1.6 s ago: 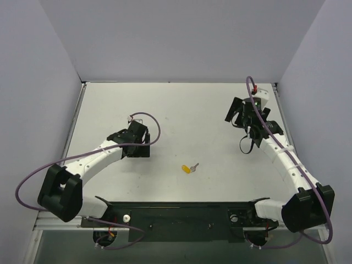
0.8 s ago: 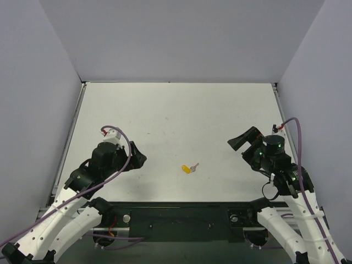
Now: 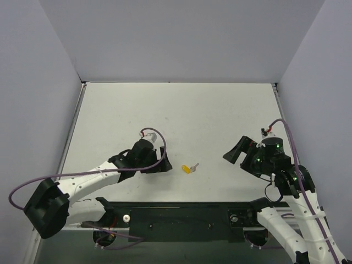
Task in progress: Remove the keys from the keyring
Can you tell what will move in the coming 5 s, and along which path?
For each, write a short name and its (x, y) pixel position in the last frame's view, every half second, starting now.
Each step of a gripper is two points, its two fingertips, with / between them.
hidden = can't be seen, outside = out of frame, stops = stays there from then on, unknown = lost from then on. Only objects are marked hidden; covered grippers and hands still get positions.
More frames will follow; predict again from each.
silver key on ring with yellow tag: (190, 168) (190, 168) (190, 168) (190, 169) (192, 170) (194, 169) (193, 163) (191, 153) (185, 149) (181, 150) (179, 147)
robot's left gripper: (155, 168)/(171, 167) (171, 163)/(187, 163) (179, 164)/(192, 165) (183, 166)/(193, 167) (185, 169)/(192, 169) (191, 169)/(191, 169) (195, 156)/(195, 156) (189, 148)/(189, 148) (180, 144)/(180, 144) (176, 142)/(176, 142) (172, 141)/(172, 141)
robot's right gripper: (225, 156)/(240, 164) (224, 161)/(241, 168) (224, 163)/(241, 169) (224, 164)/(240, 170) (224, 164)/(240, 170) (223, 165)/(240, 170) (219, 157)/(233, 161) (220, 142)/(227, 145) (217, 136)/(220, 141) (198, 146)/(200, 149) (186, 139)/(185, 140)

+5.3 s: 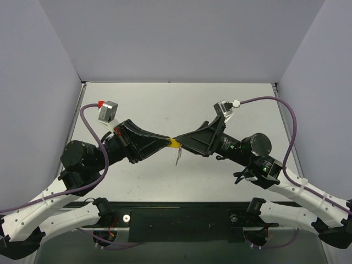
silver key on ring with yellow tag: (176, 148) (173, 144) (171, 144) (167, 140) (164, 139) (164, 139) (163, 139) (163, 139) (164, 140) (172, 156) (181, 178)
robot's left gripper: (169, 139)/(169, 139) (166, 138)/(166, 138) (164, 137)/(164, 137) (160, 133)/(160, 133) (156, 129)/(156, 129) (157, 129)/(157, 129) (156, 129)/(156, 129) (154, 129)/(154, 129) (155, 129)/(155, 129) (151, 134)/(149, 141) (153, 146)/(154, 154)
robot's right gripper: (178, 137)/(173, 138) (191, 136)/(179, 136) (186, 138)/(176, 138) (179, 139)/(170, 139) (180, 140)/(172, 140) (174, 139)/(168, 139) (171, 137)/(167, 137) (167, 137)/(167, 137) (166, 137)/(166, 137) (173, 147)/(173, 147) (181, 175)/(181, 175)

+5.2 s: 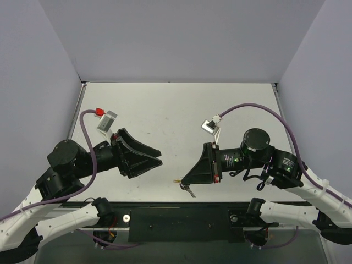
silver key on ring with yellow tag: (185, 187) (186, 190) (187, 190) (188, 191) (190, 191) (189, 190) (194, 180) (196, 168) (199, 167) (205, 173) (209, 179)
robot's left gripper: (161, 152)/(162, 160) (172, 165)/(173, 174) (185, 179)/(185, 187) (186, 176)/(186, 181) (186, 176)/(186, 181) (188, 180)/(188, 181) (189, 169)/(189, 169) (191, 159)/(191, 159) (188, 155)/(194, 161) (175, 155)/(180, 166) (195, 169)/(200, 181)
robot's right gripper: (182, 180)/(182, 180) (183, 183)/(183, 183) (184, 183)/(184, 183) (187, 185)/(187, 185) (187, 184)/(187, 184) (189, 184)/(189, 184) (190, 170)/(190, 170) (191, 158)/(191, 158) (196, 155)/(196, 155) (202, 163)/(202, 163) (203, 168)/(203, 168)

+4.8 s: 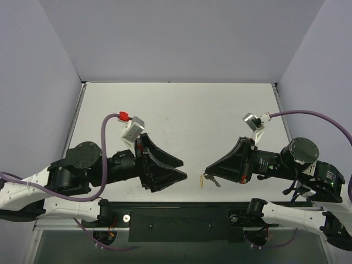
robot's left gripper: (183, 163)/(188, 175) (201, 173)/(204, 183) (206, 177)/(206, 178) (208, 179)/(208, 179) (208, 179)/(208, 179) (207, 178)/(207, 178) (206, 176)/(206, 176) (206, 176)/(206, 176) (206, 176)/(206, 176) (205, 176)/(205, 177) (202, 170)/(208, 181)

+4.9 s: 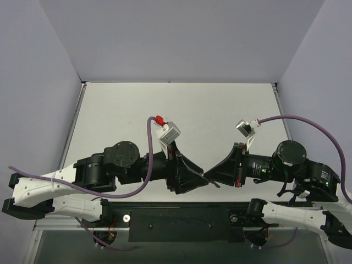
silver key on ring with yellow tag: (208, 179) (214, 180) (218, 181) (220, 181) (222, 177) (221, 169) (220, 163) (223, 167) (219, 169) (218, 181) (215, 191)
robot's left gripper: (202, 171)/(208, 181) (199, 167)/(204, 176) (208, 165)/(214, 172) (214, 175)/(214, 175) (218, 169)/(218, 169) (217, 160)/(217, 160) (215, 154)/(215, 154) (202, 154)/(217, 160) (193, 160)/(201, 174) (193, 170)/(202, 180) (199, 181)/(206, 190)
robot's right gripper: (202, 172)/(202, 172) (209, 171)/(209, 171) (213, 172)/(213, 172) (214, 174)/(214, 174) (218, 168)/(218, 168) (217, 160)/(217, 160) (215, 154)/(215, 154) (218, 158)/(218, 158) (217, 164)/(217, 164) (213, 175)/(213, 175) (211, 184)/(211, 184)

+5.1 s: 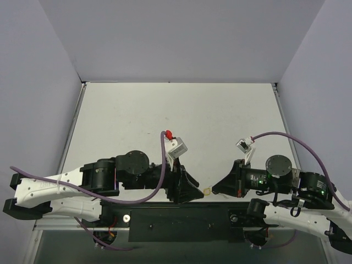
silver key on ring with yellow tag: (213, 193) (215, 195) (215, 195) (215, 194) (221, 194) (217, 175) (218, 162) (218, 156) (217, 157) (214, 156) (209, 153)
robot's left gripper: (198, 184)/(204, 195) (199, 176)/(201, 185) (208, 182)/(209, 189) (211, 185)/(213, 190) (215, 188)/(215, 188) (214, 168)/(214, 168) (212, 153)/(212, 153) (205, 148)/(213, 153) (188, 150)/(197, 159) (191, 150)/(198, 158) (186, 144)/(190, 149)
robot's right gripper: (211, 186)/(211, 186) (215, 190)/(215, 190) (212, 188)/(212, 188) (213, 188)/(213, 188) (215, 186)/(215, 186) (214, 166)/(214, 166) (213, 151)/(213, 151) (214, 148)/(214, 148) (212, 150)/(212, 150) (211, 151)/(211, 151) (208, 146)/(208, 146)

